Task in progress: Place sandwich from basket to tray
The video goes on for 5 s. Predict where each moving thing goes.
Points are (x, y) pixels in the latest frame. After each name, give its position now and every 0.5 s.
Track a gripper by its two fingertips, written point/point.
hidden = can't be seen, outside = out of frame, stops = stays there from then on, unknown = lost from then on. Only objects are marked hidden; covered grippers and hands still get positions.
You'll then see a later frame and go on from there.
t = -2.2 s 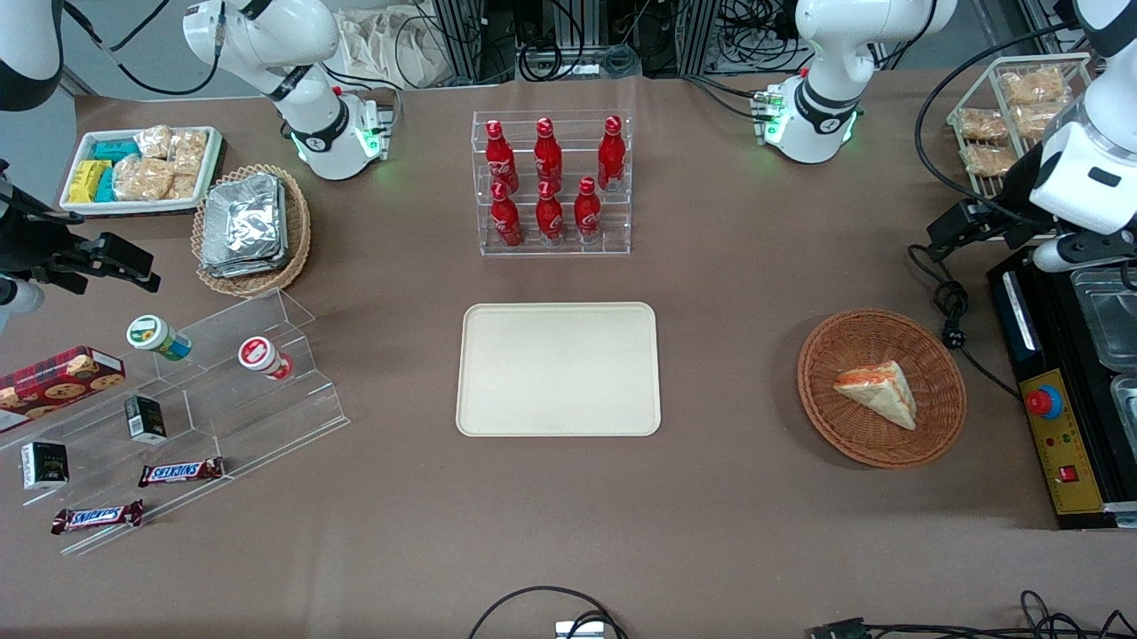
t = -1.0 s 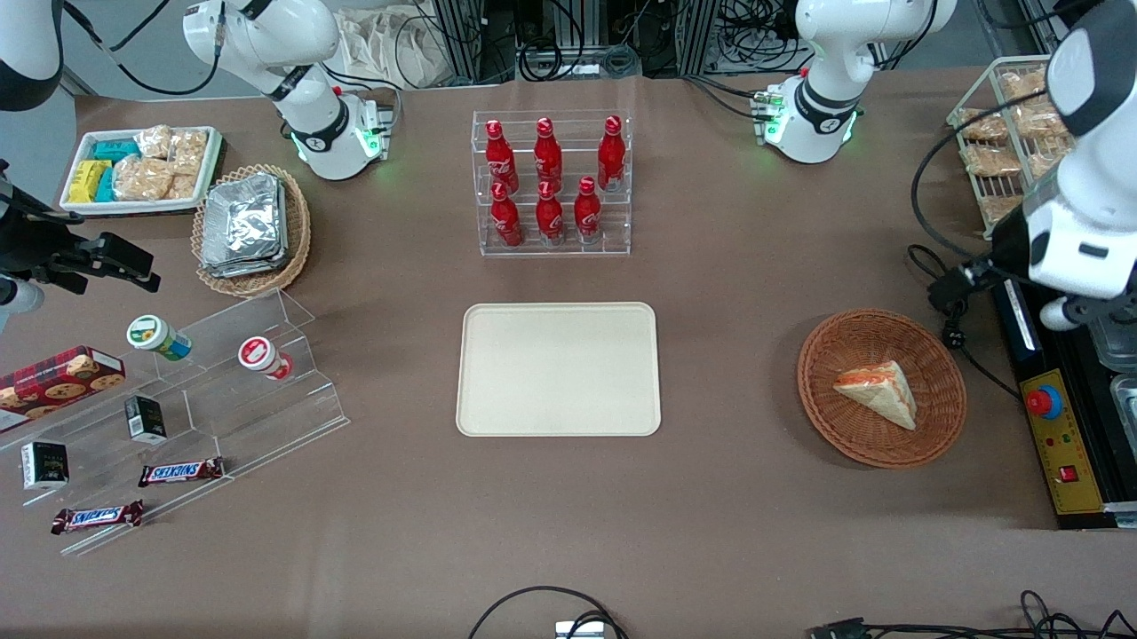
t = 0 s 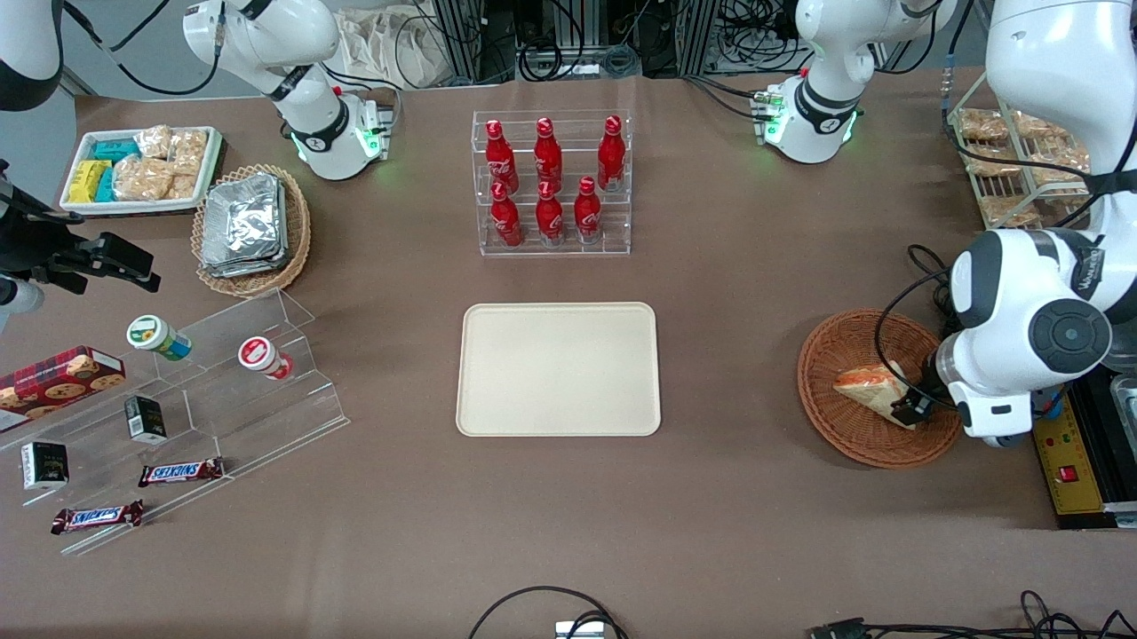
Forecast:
triangular sandwich: (879, 390) (879, 390) (879, 390) (879, 390) (879, 390) (879, 390) (879, 394) (881, 398) (890, 388) (829, 383) (768, 379)
gripper: (899, 406)/(930, 363) (894, 410)/(921, 367) (889, 408)/(914, 365) (877, 408)/(901, 366) (873, 410)/(895, 367) (870, 408)/(892, 368) (869, 402)/(887, 373) (877, 396)/(883, 388) (893, 384)/(899, 377) (874, 376)/(883, 371) (786, 356)/(797, 354)

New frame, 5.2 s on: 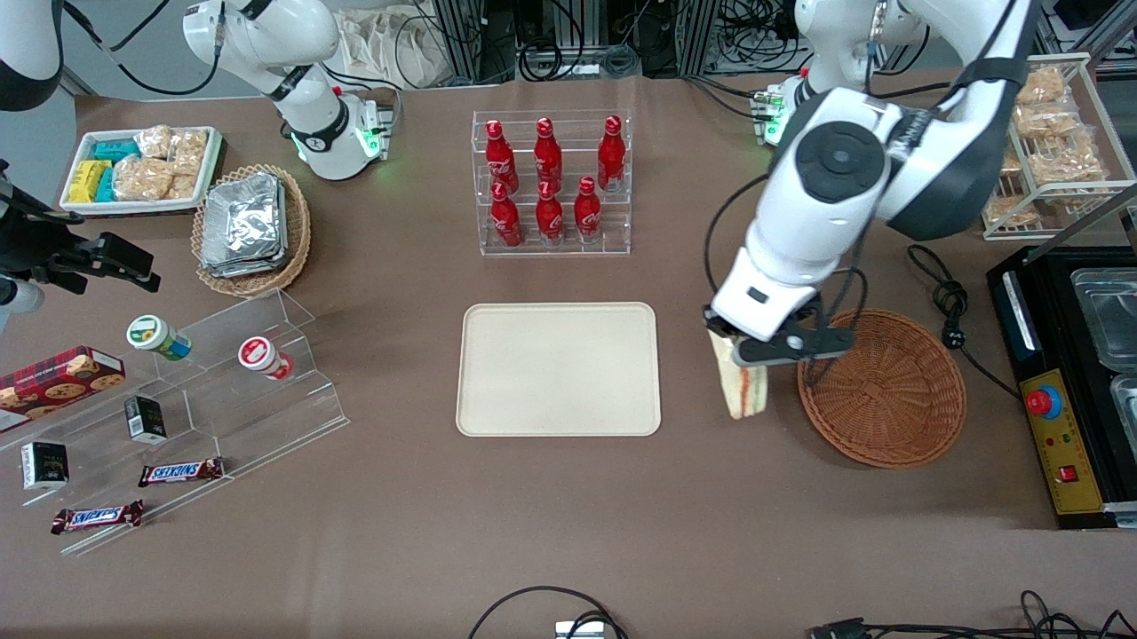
triangular sandwich: (741, 376) (665, 365) (630, 377) (627, 388) stops
gripper: (735, 341)/(745, 339) (646, 320)/(656, 321) (635, 345)/(644, 346) (638, 362)/(646, 363) (634, 364)/(642, 365) (632, 367)/(645, 368) (614, 366)/(659, 370) (622, 377)/(675, 377) (772, 359)/(838, 358) (896, 294)/(968, 287) (911, 285)/(982, 279)

